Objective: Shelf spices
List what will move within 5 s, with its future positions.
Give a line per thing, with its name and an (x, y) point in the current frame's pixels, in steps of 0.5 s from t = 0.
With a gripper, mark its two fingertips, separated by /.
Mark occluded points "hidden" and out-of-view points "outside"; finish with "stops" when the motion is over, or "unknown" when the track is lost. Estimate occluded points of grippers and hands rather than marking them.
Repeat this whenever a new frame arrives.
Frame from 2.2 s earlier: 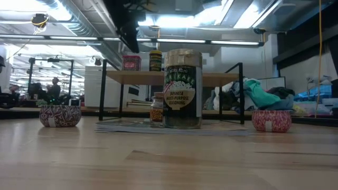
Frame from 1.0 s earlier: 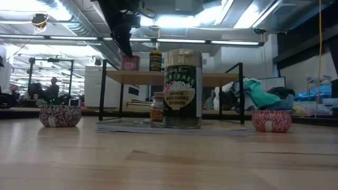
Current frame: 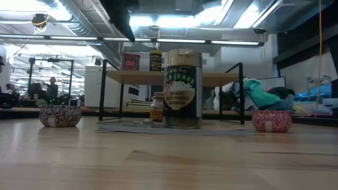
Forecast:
red smoked paprika tin: (130, 64) (130, 64) (130, 64) (130, 64) (130, 63) (130, 35) (117, 13) (106, 47) (97, 87) (98, 100) (103, 104)
robot's left gripper: (134, 41)/(134, 41) (130, 44)/(129, 44) (132, 50)/(132, 50) (131, 66)/(131, 66) (132, 66)/(131, 66) (132, 36)/(132, 33) (119, 7)/outside (112, 56)/(105, 51) (100, 93)/(93, 92) (104, 104)/(97, 105) (112, 102)/(103, 103)

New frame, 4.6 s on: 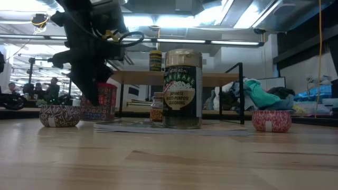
red smoked paprika tin: (98, 102) (104, 104) stops
yellow-lidded seasoning jar: (155, 63) (155, 63) (155, 63) (155, 63) (155, 63) (155, 63) (155, 62) (157, 48) hidden (163, 9) (176, 35)
robot's left gripper: (104, 105)/(97, 105) (110, 102)/(102, 102) (131, 33)/(130, 24) (142, 32)/(147, 33) (152, 50)/(158, 50) (158, 58)/(165, 57) (160, 63)/(165, 63) (164, 53)/(168, 51) outside outside (193, 38)/(197, 32)

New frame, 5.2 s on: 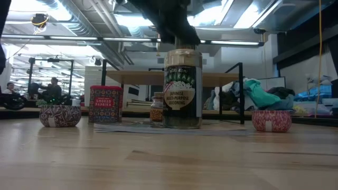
yellow-lidded seasoning jar: (185, 52) (199, 74) (212, 62) (226, 51) (218, 62) (205, 94) (204, 101) stops
robot's left gripper: (197, 48)/(200, 44) (210, 71)/(214, 67) (217, 73)/(223, 69) (244, 32)/(248, 15) (223, 60)/(229, 52) (212, 93)/(219, 94) (213, 92)/(221, 94) (212, 96)/(223, 97) (216, 50)/(228, 44) outside outside

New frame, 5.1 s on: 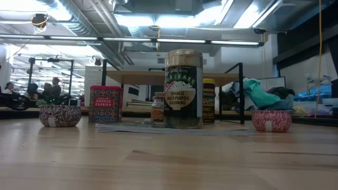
small glass jar of chili flakes: (159, 110) (159, 110) (159, 110) (159, 110) (159, 110) (159, 110) (159, 110) (159, 110) (159, 105) (158, 99) (154, 84)
robot's left gripper: outside outside outside (136, 35)/(131, 29) (160, 77)/(152, 69) (164, 98)/(157, 93) (167, 98)/(160, 93) (168, 105)/(163, 101) (166, 108)/(162, 106) (168, 105)/(164, 103) (158, 51)/(157, 47)
robot's right gripper: outside (161, 44)/(165, 60) (147, 12)/(152, 23) outside outside outside outside outside outside outside outside

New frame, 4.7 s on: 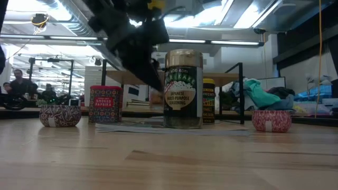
small glass jar of chili flakes: (158, 96) (151, 76) (144, 56) (139, 56) (137, 62) (136, 71) (135, 72) (132, 71) stops
robot's left gripper: (163, 91)/(160, 88) (152, 29)/(153, 25) (143, 49)/(145, 48) (140, 55)/(141, 54) (139, 63)/(141, 62) (139, 72)/(141, 71) (136, 73)/(139, 72) (132, 70)/(134, 69) stops

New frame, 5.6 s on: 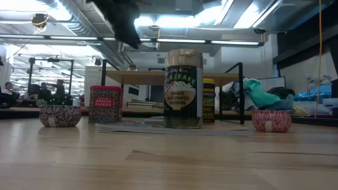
red smoked paprika tin: (106, 105) (106, 105) (105, 105) (104, 105) (104, 105) (106, 100) (119, 72) (141, 41) (152, 48) (152, 60) (153, 62)
robot's left gripper: (138, 49)/(141, 45) (120, 58)/(116, 53) (106, 87)/(100, 86) (110, 87)/(106, 83) (105, 96)/(106, 91) (102, 108)/(101, 105) (115, 79)/(114, 73) (151, 28)/(149, 24) (153, 51)/(153, 51) (151, 59)/(151, 59) (152, 64)/(152, 63)

